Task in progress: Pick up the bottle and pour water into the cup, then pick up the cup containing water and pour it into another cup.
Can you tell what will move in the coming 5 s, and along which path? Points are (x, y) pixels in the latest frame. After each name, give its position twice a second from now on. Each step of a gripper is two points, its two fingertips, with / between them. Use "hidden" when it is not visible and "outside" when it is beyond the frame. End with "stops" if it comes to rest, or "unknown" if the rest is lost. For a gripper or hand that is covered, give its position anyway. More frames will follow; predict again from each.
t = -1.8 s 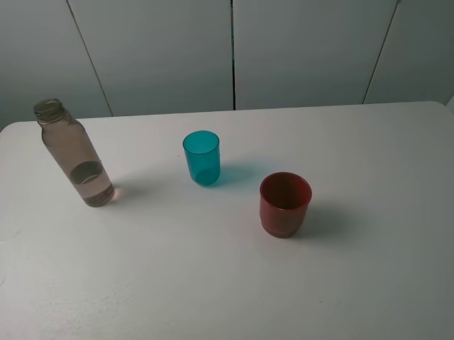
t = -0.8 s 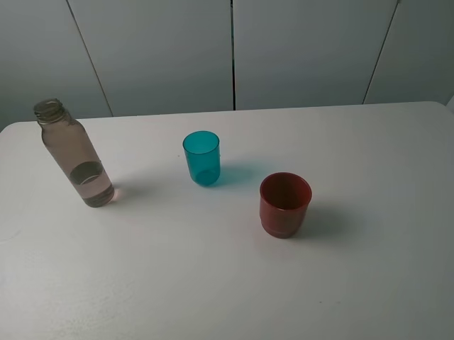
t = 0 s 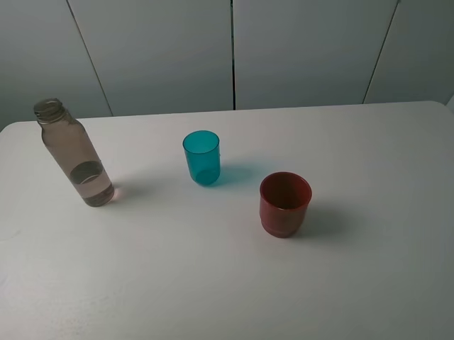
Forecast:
black robot gripper: outside outside outside outside outside (36, 191)/(3, 184) (36, 184)/(3, 180) (37, 178)/(2, 175) (47, 181)/(9, 175) (62, 182)/(21, 173) (70, 169)/(36, 160)

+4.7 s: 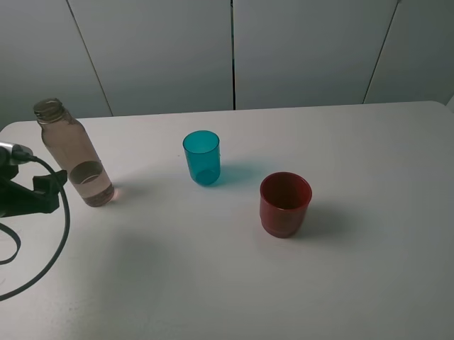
smoky transparent bottle: (75, 154) (76, 152) (76, 151) (78, 147) (79, 145) (80, 144) (80, 144) (81, 144) (84, 143) (86, 142) (89, 140)
black robot gripper: (67, 176)/(28, 168) (71, 165)/(40, 156) (90, 166)/(51, 154) (100, 163)/(60, 148) (104, 157)/(67, 143) (107, 150)/(71, 137) (108, 144)/(72, 133) (110, 146)/(74, 134) (113, 146)/(77, 134) (116, 146)/(80, 134) (117, 145)/(82, 134)

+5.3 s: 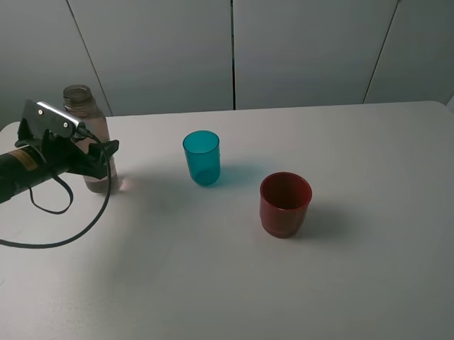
smoky transparent bottle: (92, 140) (104, 111) (118, 82) (133, 70) (141, 78) (144, 84) (147, 90) (146, 94) (147, 97) stops
black robot gripper: (118, 145)/(84, 134) (130, 120)/(96, 109) (143, 95)/(110, 85) (158, 87)/(125, 75) (163, 98)/(136, 82) (167, 106)/(141, 83) (170, 112)/(146, 77) (163, 118)/(148, 73) (158, 120)/(151, 73) (154, 123)/(151, 76) (153, 122)/(153, 75)

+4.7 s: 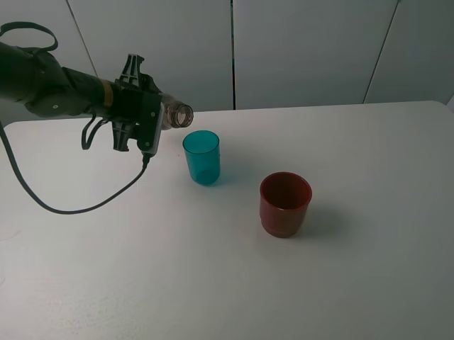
smoky transparent bottle: (145, 101) (147, 97) (147, 98) (149, 98) (153, 97) (154, 98) (151, 95) (150, 91) (148, 91) (148, 89) (151, 88)
black robot gripper: (152, 125)/(151, 78) (153, 121)/(154, 74) (152, 122)/(155, 76) (153, 121)/(158, 76) (156, 120)/(164, 76) (156, 121)/(167, 78) (152, 119)/(165, 77) (151, 115)/(165, 73) (148, 114)/(165, 73) (148, 113)/(165, 72) (150, 112)/(169, 71)

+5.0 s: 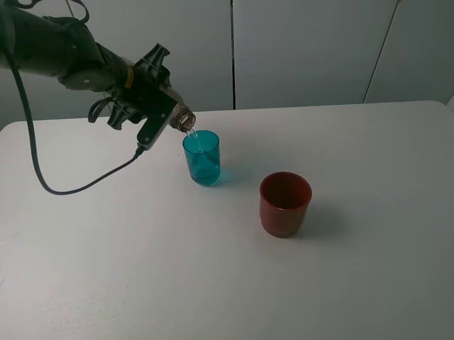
smoky transparent bottle: (151, 89) (154, 84) (156, 81) (158, 80) (161, 79) (165, 77) (166, 75) (166, 74) (166, 71) (163, 64) (160, 56)
black robot gripper: (150, 112)/(169, 72) (151, 107)/(171, 67) (152, 103)/(173, 64) (153, 101)/(176, 63) (156, 100)/(180, 63) (159, 98)/(185, 63) (159, 95)/(187, 62) (159, 94)/(188, 61) (162, 92)/(184, 56) (166, 85)/(171, 42) (172, 76)/(159, 31)

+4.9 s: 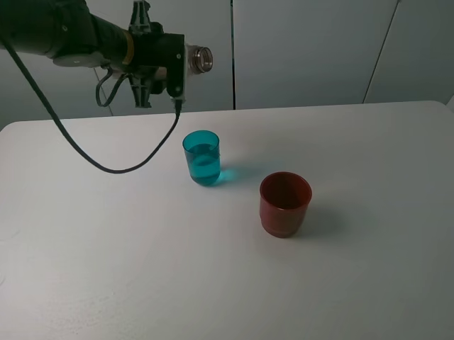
smoky transparent bottle: (160, 58) (158, 46) (152, 48) (153, 68) (159, 89) (156, 96) (156, 103) stops
black robot gripper: (170, 79)/(160, 30) (179, 59)/(153, 36) (177, 57)/(145, 45) (178, 75)/(147, 64) (183, 96)/(153, 83) (179, 101)/(149, 89) (179, 107)/(149, 96) (178, 108)/(148, 97) (180, 112)/(145, 97) (174, 115)/(140, 99) (164, 123)/(134, 106)

